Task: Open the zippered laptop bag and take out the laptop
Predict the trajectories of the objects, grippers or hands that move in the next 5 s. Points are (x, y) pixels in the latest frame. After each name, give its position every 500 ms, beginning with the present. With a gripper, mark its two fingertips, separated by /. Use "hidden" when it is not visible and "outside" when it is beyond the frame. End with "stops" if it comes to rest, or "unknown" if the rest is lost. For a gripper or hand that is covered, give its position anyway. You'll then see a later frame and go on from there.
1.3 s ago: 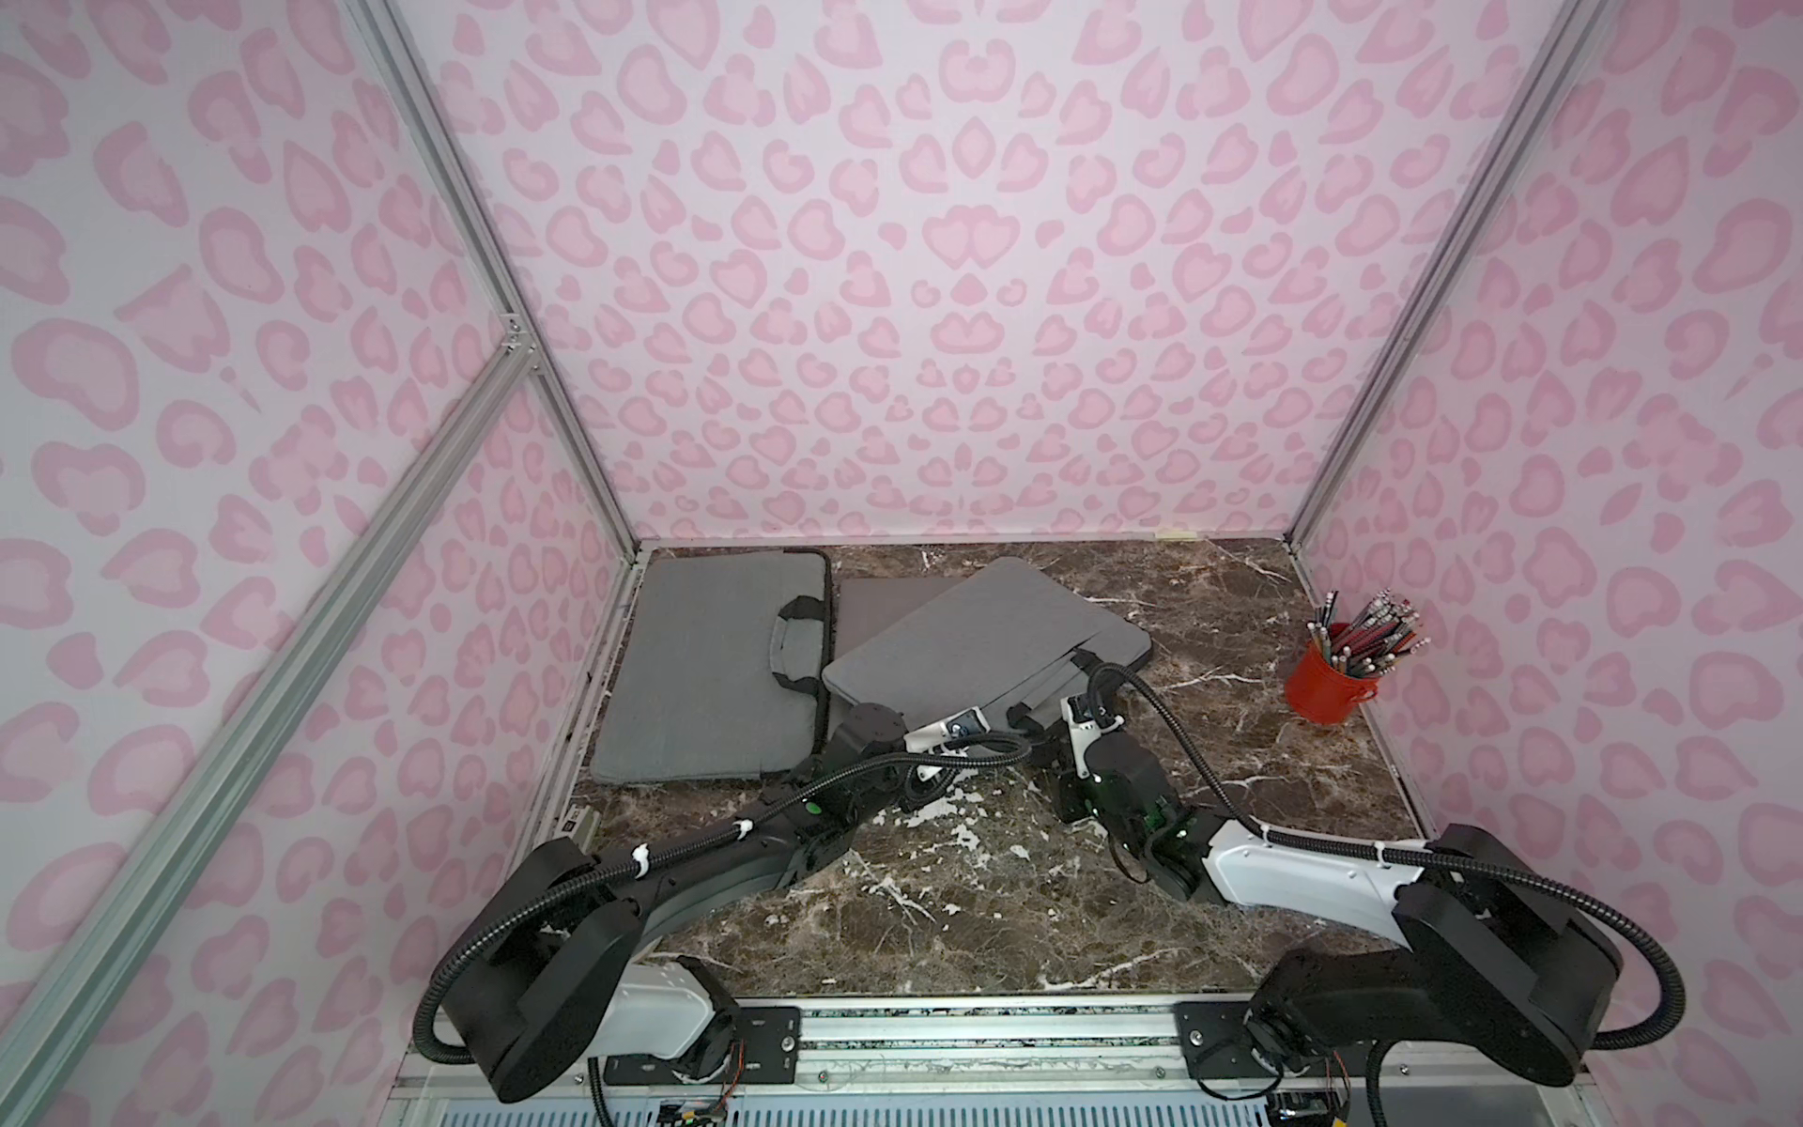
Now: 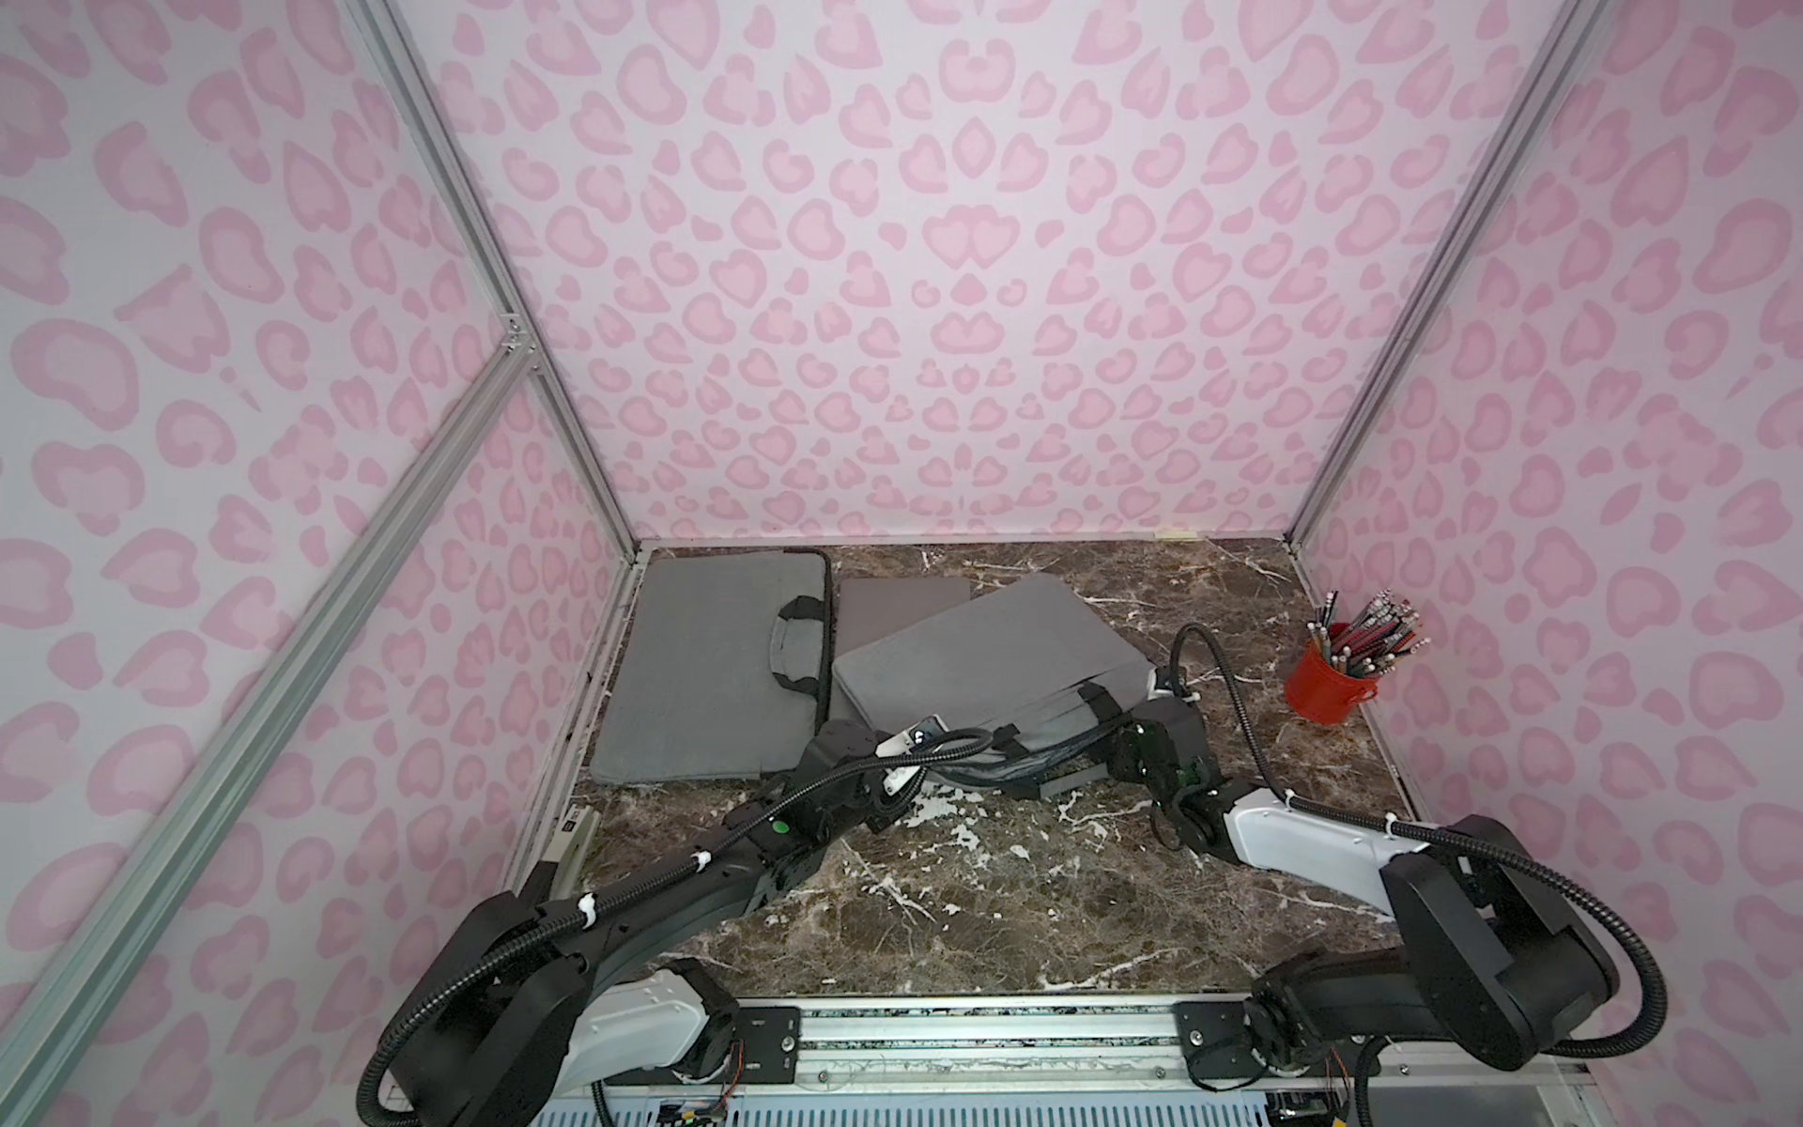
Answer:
grey zippered laptop bag: (995, 671) (999, 671) (1004, 671) (1009, 671) (1006, 673) (993, 688) (975, 704) (985, 713) (990, 724) stops
robot's left gripper: (902, 740)/(921, 766) (983, 743)/(1012, 803) (1045, 737)/(1061, 771) (1058, 745)/(1063, 757) (1047, 741)/(1048, 743) (1022, 744)/(1024, 747) (1007, 765)/(1008, 768) (1035, 734)/(1055, 784) (1099, 709)/(1122, 756) (1124, 719)/(1136, 741) (1120, 734)/(1121, 736)
robot's right gripper: (1137, 732)/(1139, 732) (1144, 738)/(1147, 738) (1143, 739)/(1144, 739) (1142, 738)/(1144, 738) (1145, 736)/(1147, 736) (1167, 736)/(1169, 736) (1151, 726)/(1153, 726) (1161, 727)/(1162, 727) stops

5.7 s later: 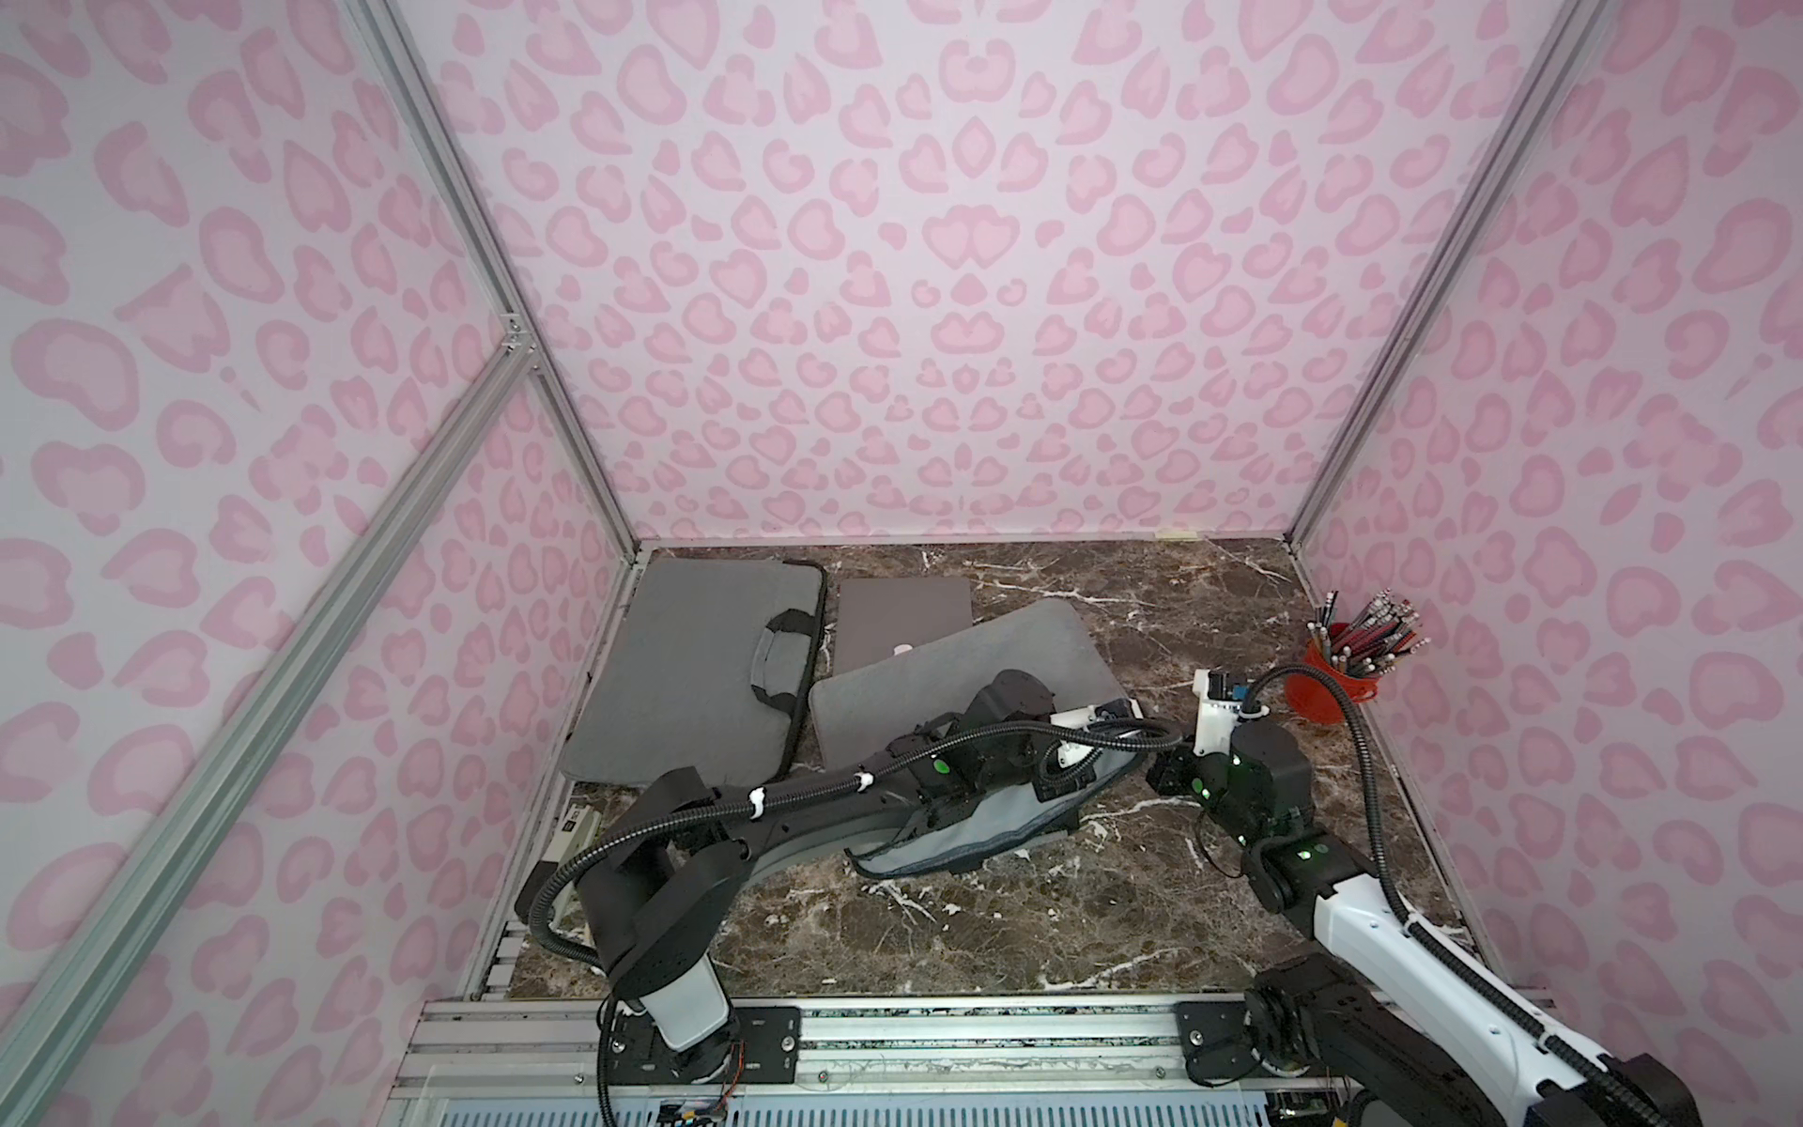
grey zippered laptop bag: (978, 727) (976, 729) (1012, 718) (1037, 707) stops
silver laptop: hidden hidden hidden hidden hidden hidden hidden hidden (1065, 704) (1097, 706) (1182, 713)
robot's left gripper: (1110, 736)/(1111, 739) (1103, 734)/(1104, 737) (1153, 660)/(1155, 662) (1142, 624)/(1144, 625) (1141, 605)/(1143, 607) (1151, 597)/(1153, 598) (1156, 600)/(1158, 601) (1162, 603)/(1164, 605) (1163, 591)/(1165, 592) (1142, 575)/(1144, 576) (1131, 592)/(1141, 596)
robot's right gripper: (1155, 723)/(1157, 723) (1145, 714)/(1147, 714) (1192, 700)/(1216, 709) (1217, 708)/(1250, 729) (1130, 711)/(1152, 730) (1074, 696)/(1089, 714) (1045, 693)/(1056, 713) (1028, 691)/(1035, 704) (1047, 702)/(1049, 706) (1098, 707)/(1101, 711) (1198, 715)/(1202, 720)

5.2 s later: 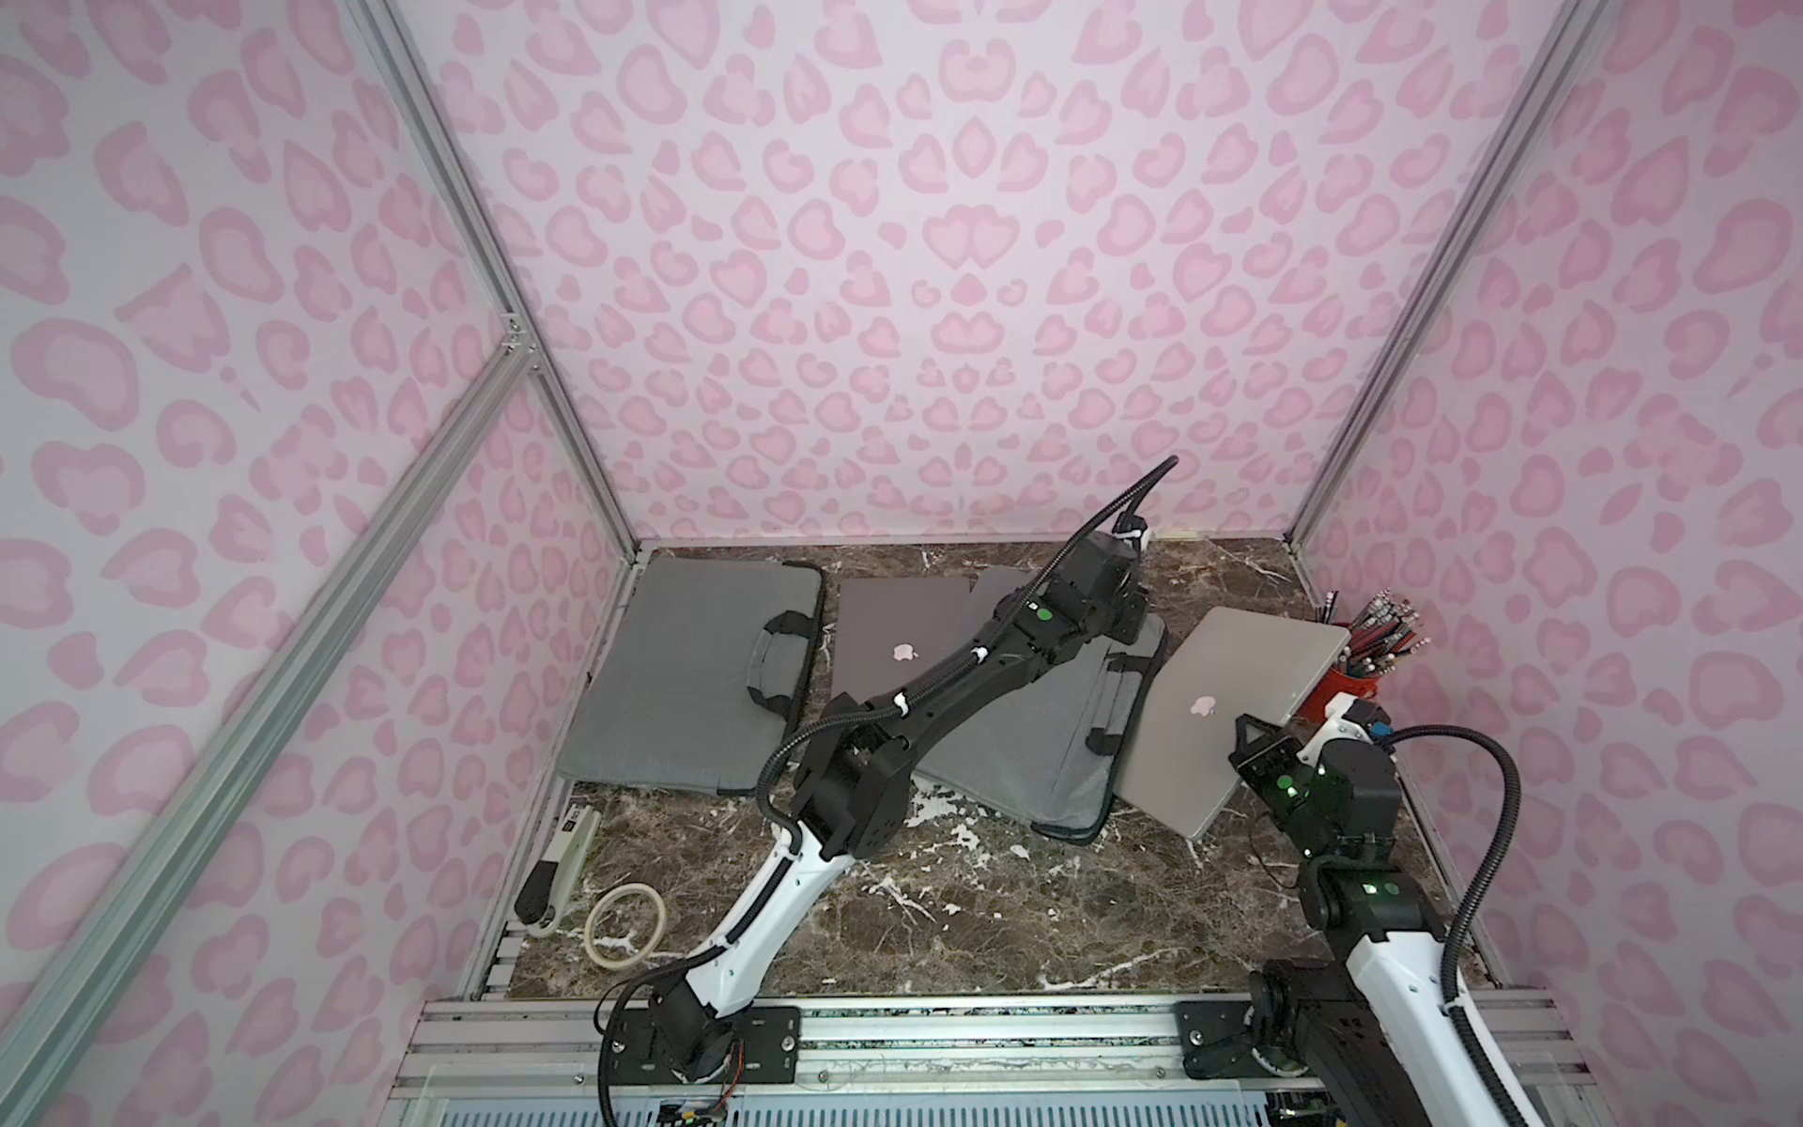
grey zippered laptop bag: (1034, 702) (1026, 704) (1028, 702) (1031, 702) (1066, 697) (1099, 690) (1126, 678) stops
silver laptop: (1220, 716) (1273, 687) (1245, 672) (1227, 657) (1223, 652) (1223, 651) (1221, 653) (1205, 665) (1146, 679) (1102, 690) (1070, 655)
robot's left gripper: (1120, 586)/(1146, 597) (1057, 580)/(1105, 596) (897, 668)/(954, 680) (878, 728)/(930, 734) (922, 756)/(964, 758) (991, 766)/(1023, 766) (1023, 752)/(1049, 749) (1020, 745)/(1050, 740) (945, 720)/(989, 715) (925, 727)/(972, 734) (883, 717)/(926, 697)
robot's right gripper: (1239, 717)/(1243, 723) (1294, 691)/(1299, 697) (1274, 671)/(1279, 676) (1262, 656)/(1266, 661) (1257, 651)/(1261, 656) (1256, 650)/(1260, 655) (1255, 653)/(1259, 658) (1249, 663)/(1253, 668) (1172, 676)/(1176, 680) (1129, 697)/(1133, 702) (1096, 656)/(1098, 659)

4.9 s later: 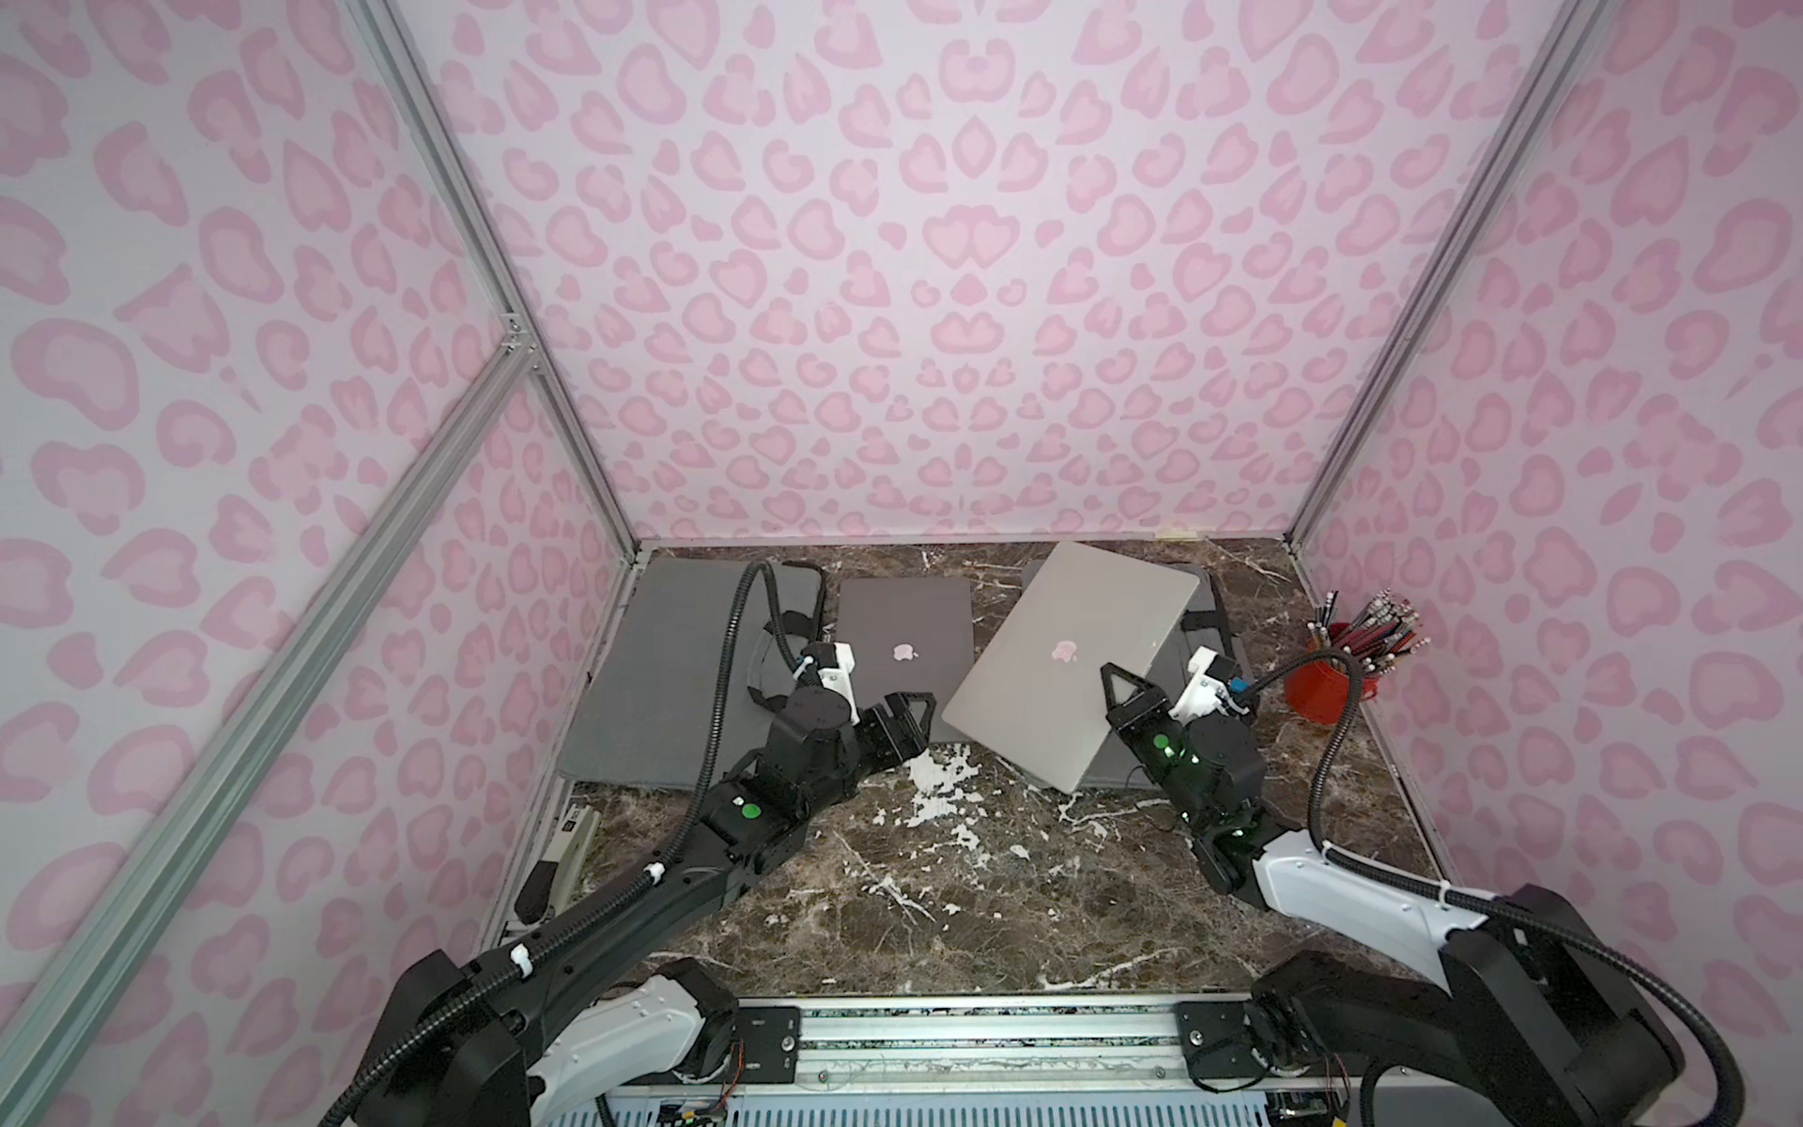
grey zippered laptop bag: (1135, 673) (1135, 673) (1135, 673) (1135, 673) (1135, 673) (1135, 673) (1135, 673) (1135, 672) (1135, 671) (1135, 655) (1132, 625)
silver laptop: (1073, 662) (1055, 625) (1040, 600) (1032, 600) (1025, 602) (987, 625) (966, 685) (970, 719) (974, 750) (977, 771) (992, 800)
robot's left gripper: (886, 717)/(932, 699) (910, 696)/(942, 673) (951, 669)/(971, 651) (964, 654)/(969, 649) (965, 641)/(968, 638) (930, 653)/(932, 649) (893, 697)/(896, 692) (894, 725)/(896, 720) (888, 744)/(891, 739) (888, 762)/(892, 757) (912, 787)/(915, 783)
robot's right gripper: (1105, 666)/(1107, 670) (1090, 619)/(1091, 622) (1081, 621)/(1081, 624) (1076, 621)/(1075, 625) (1074, 615)/(1067, 626) (1083, 633)/(1083, 656) (1117, 645)/(1146, 673) (1147, 747)/(1171, 762) (1120, 817)/(1143, 830) (1127, 769)/(1150, 782) (1124, 737)/(1150, 748)

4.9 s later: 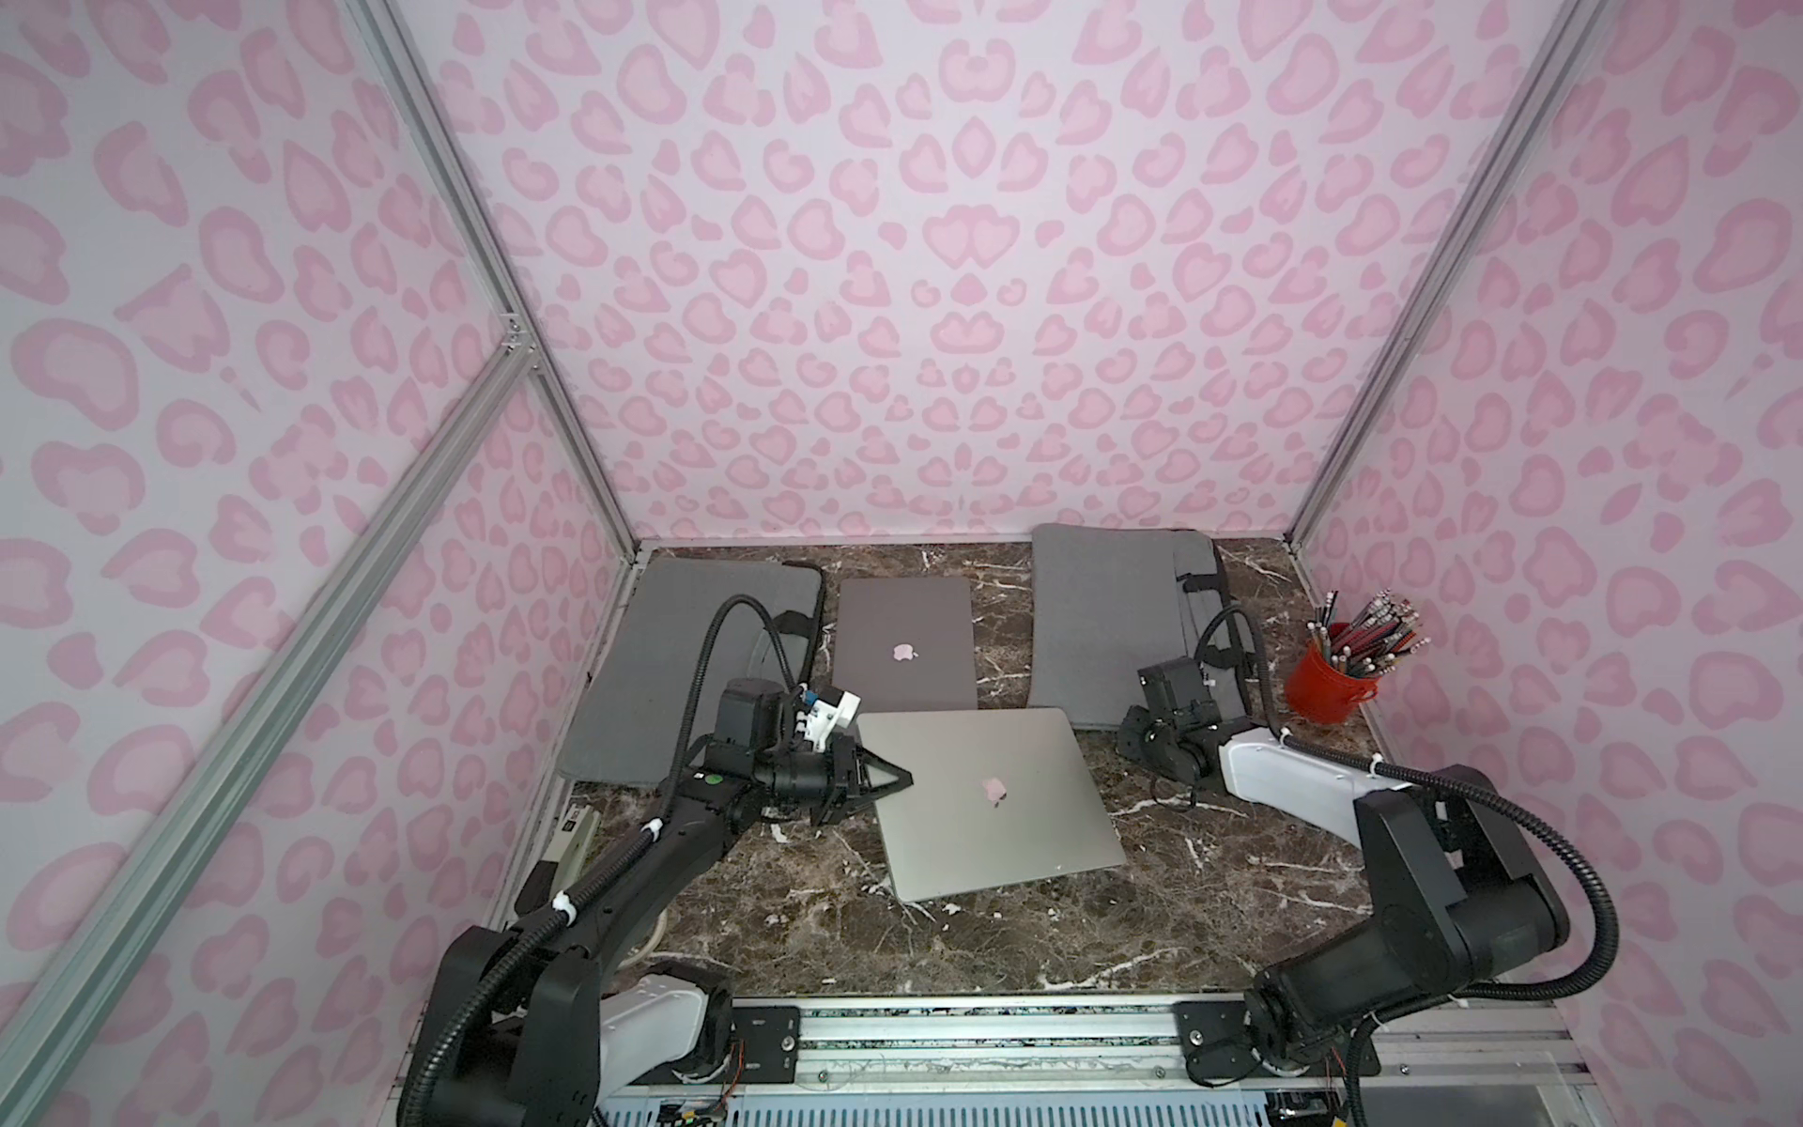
silver laptop: (989, 797) (1011, 815) (1040, 831) (1062, 838) stops
robot's left gripper: (907, 785)/(910, 780) (931, 797)/(935, 792) (958, 815)/(961, 811) (979, 823)/(983, 819) (967, 823)/(981, 810) (943, 816)/(965, 804) (932, 818)/(957, 807) (826, 734)/(894, 727) (715, 704)/(789, 703) stops
robot's right gripper: (1124, 736)/(1149, 748) (1143, 740)/(1170, 753) (1147, 723)/(1180, 740) (1143, 717)/(1180, 736) (1128, 738)/(1167, 756) (1129, 736)/(1167, 755) (1130, 735)/(1170, 755) (1146, 694)/(1214, 721) (1176, 675)/(1253, 690) (1191, 678)/(1267, 692) (1191, 701)/(1270, 708)

